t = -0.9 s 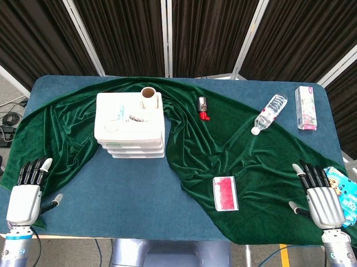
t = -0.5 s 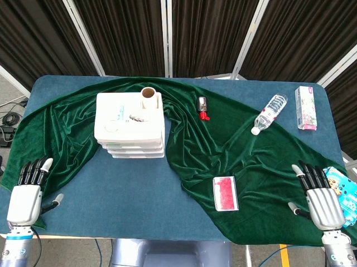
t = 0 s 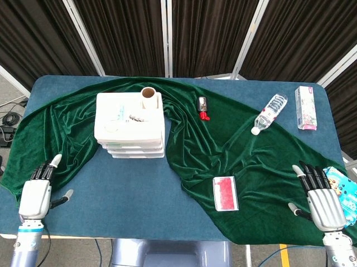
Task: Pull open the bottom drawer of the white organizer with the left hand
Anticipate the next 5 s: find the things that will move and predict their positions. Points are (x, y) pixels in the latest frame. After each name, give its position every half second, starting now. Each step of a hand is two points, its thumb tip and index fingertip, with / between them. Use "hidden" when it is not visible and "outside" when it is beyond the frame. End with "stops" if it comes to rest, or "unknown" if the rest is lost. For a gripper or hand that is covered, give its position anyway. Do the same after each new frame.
left robot hand: (72, 191)/(60, 155) (100, 187)/(102, 162) (117, 181)/(118, 159) (128, 177)/(128, 157) (134, 175)/(134, 157) (138, 174)/(137, 156) (142, 173)/(141, 155) (145, 174)/(145, 156) (146, 172)/(146, 155) (146, 171)/(147, 155) (147, 178)/(154, 167)
right robot hand: (289, 204)/(293, 166) (290, 204)/(295, 166) (293, 204)/(300, 165) stops

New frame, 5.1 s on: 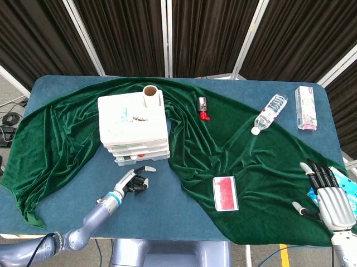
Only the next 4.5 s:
clear plastic bottom drawer: (141, 142) (141, 142) (141, 142) (141, 142) (141, 142) (141, 143) (142, 150) (143, 160) stops
left robot hand: (147, 180)/(155, 170) (141, 181)/(148, 168) (136, 181)/(144, 163) (131, 175)/(136, 157) (132, 173)/(136, 157) (132, 174)/(137, 159) (133, 179)/(140, 167) (133, 187)/(141, 177) (132, 187)/(139, 170) (129, 188)/(136, 165)

